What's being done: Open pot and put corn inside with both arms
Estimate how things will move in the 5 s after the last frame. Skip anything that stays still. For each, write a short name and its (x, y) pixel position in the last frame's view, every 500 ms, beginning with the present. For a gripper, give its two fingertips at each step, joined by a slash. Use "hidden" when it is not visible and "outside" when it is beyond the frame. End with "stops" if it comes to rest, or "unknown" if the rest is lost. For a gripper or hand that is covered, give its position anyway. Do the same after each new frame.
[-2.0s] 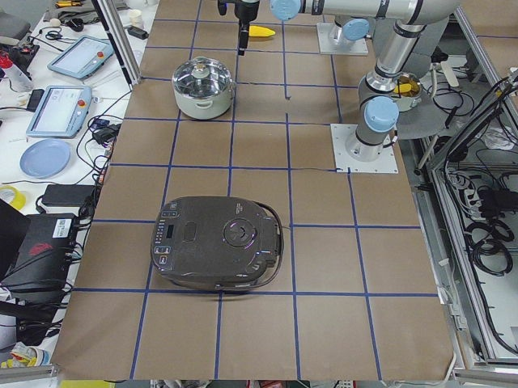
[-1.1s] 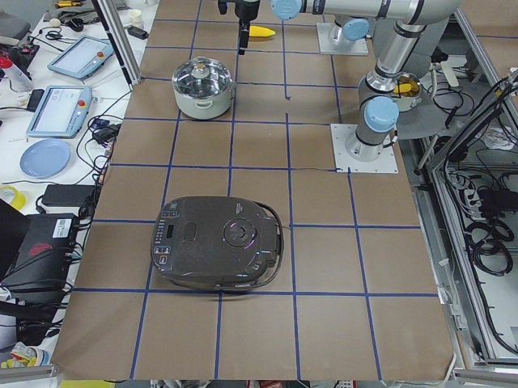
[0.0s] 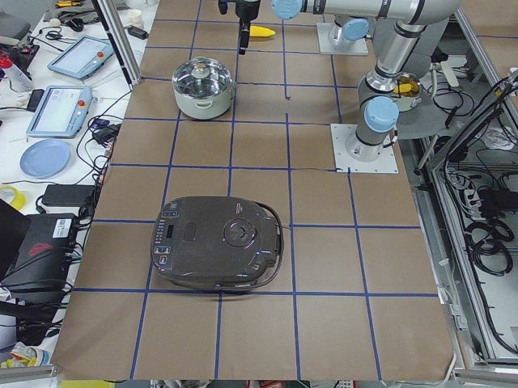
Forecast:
glass pot lid: (202, 76) (202, 76) (202, 76) (202, 76) (202, 76) (202, 76) (202, 76) (200, 77) (194, 80) (187, 84) (199, 122)
robot's left gripper: (241, 56)/(241, 40) (242, 56)/(241, 40) (242, 56)/(241, 41) (241, 57)/(241, 41) (231, 64)/(231, 48) (199, 68)/(198, 52) (192, 76)/(191, 61) (196, 77)/(196, 64) (196, 74)/(196, 67) (183, 81)/(183, 74) (184, 124)/(187, 116)
robot's right gripper: outside outside outside outside outside (243, 23)/(245, 13) (248, 36)/(250, 27) (250, 38)/(251, 28) (250, 39)/(251, 31) stops

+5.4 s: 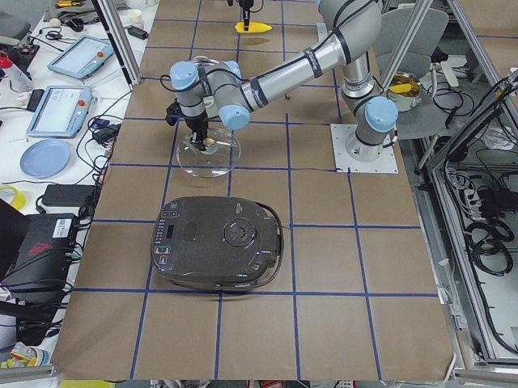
glass pot lid: (209, 152) (220, 164) stops
yellow corn cob: (253, 27) (236, 12) (222, 25) (208, 42) (200, 57) (202, 69) (202, 83) (202, 91) stops
robot's left gripper: (203, 151)/(205, 142) (216, 164)/(218, 156) (217, 168)/(221, 152) (217, 146)/(223, 128) (219, 97)/(227, 79) (230, 74)/(236, 58) (235, 69)/(235, 52) (236, 68)/(236, 51) stops
robot's right gripper: (246, 33)/(245, 30) (228, 18)/(228, 14) (211, 27)/(211, 24) (195, 44)/(195, 40) (194, 64)/(195, 60) (194, 76)/(195, 72) (195, 82)/(196, 75) (195, 66)/(196, 57) (211, 23)/(210, 14) outside outside

